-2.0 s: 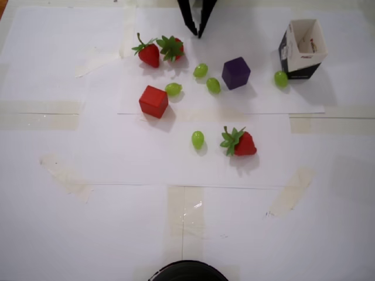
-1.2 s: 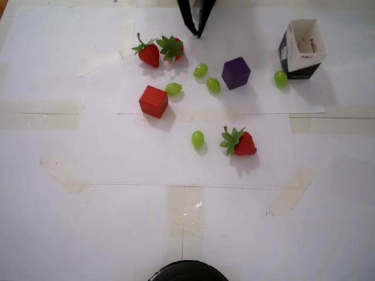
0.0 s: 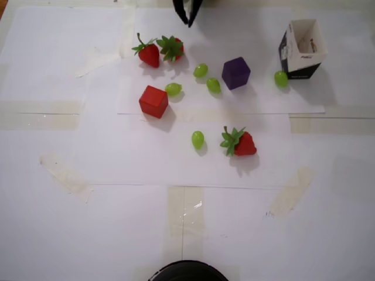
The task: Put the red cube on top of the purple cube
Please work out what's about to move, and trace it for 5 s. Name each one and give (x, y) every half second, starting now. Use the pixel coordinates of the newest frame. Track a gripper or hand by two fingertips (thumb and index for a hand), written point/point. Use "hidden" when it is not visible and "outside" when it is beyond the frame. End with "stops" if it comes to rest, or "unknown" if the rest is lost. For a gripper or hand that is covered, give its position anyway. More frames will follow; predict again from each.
black robot gripper: (186, 23)/(189, 26) outside outside (159, 28)/(163, 33) (165, 66)/(169, 71) (161, 76)/(166, 80) (155, 85)/(173, 91) (145, 93)/(174, 100) (136, 97)/(167, 104) (137, 104)/(170, 111) (138, 106)/(169, 113)

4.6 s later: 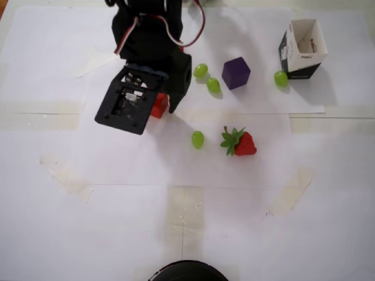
red cube: (154, 102) (153, 102) (153, 102) (155, 92) (162, 67) hidden (238, 34) (246, 43) (245, 58) (244, 61) (240, 61)
green grape: hidden hidden hidden hidden (199, 59) (218, 58) (231, 61) (233, 62) hidden hidden hidden
black robot gripper: (138, 106)/(171, 113) (139, 106)/(169, 113) (139, 106)/(167, 112) (142, 96)/(169, 101) (147, 71)/(178, 72) (187, 47)/(219, 40) (220, 47)/(251, 33) (230, 54)/(257, 40) (230, 67)/(256, 54) (229, 71)/(255, 57) (224, 72)/(253, 58)

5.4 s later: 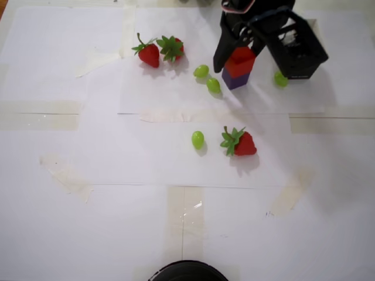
red cube: (240, 60) (240, 60) (240, 60) (240, 60) (246, 47) (254, 47) (248, 95) (246, 114) stops
purple cube: (236, 73) (236, 73) (236, 73) (236, 73) (243, 63) (254, 48) (253, 52) (253, 53) (253, 53) (253, 53) hidden
green grape: hidden hidden hidden hidden hidden (238, 39) hidden (234, 29) stops
black robot gripper: (217, 71)/(254, 57) (199, 64)/(257, 55) (210, 24)/(234, 23) (210, 5)/(216, 8) outside outside outside outside (209, 2)/(214, 5) (237, 66)/(242, 68) (232, 84)/(251, 82)
human hand: outside outside outside outside (262, 41)/(247, 76) (276, 33)/(257, 56) (294, 44)/(251, 58) outside outside outside outside

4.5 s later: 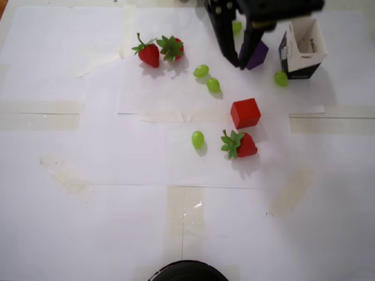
red cube: (246, 114) (246, 114) (246, 114) (246, 114) (246, 114) (246, 107) (250, 72) (253, 37) (256, 12) (258, 26) (260, 32)
black robot gripper: (237, 66)/(242, 68) (232, 84)/(251, 82) (228, 103)/(259, 96) (225, 118)/(266, 109) (227, 122)/(265, 113) (229, 118)/(265, 109) (233, 82)/(268, 71) (237, 46)/(271, 34) (241, 20)/(273, 6) (246, 36)/(272, 19) (250, 43)/(274, 25)

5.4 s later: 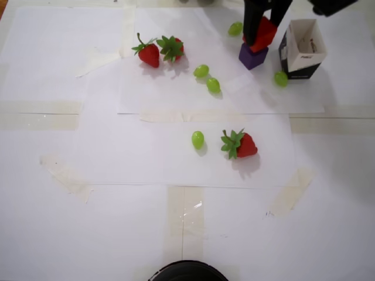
black robot gripper: (250, 44)/(274, 27) (253, 49)/(275, 32) (253, 49)/(275, 32) (249, 51)/(276, 35) (242, 54)/(277, 42) (234, 58)/(278, 49) (229, 58)/(277, 49) (229, 22)/(283, 10) outside outside outside

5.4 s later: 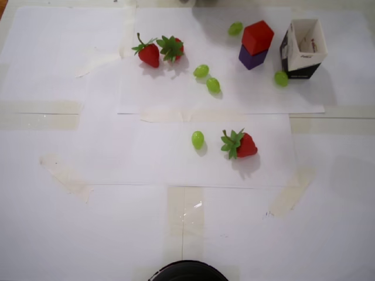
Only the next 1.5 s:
black robot gripper: outside (193, 21)/(197, 25) (183, 42)/(186, 46) (187, 41)/(191, 44)

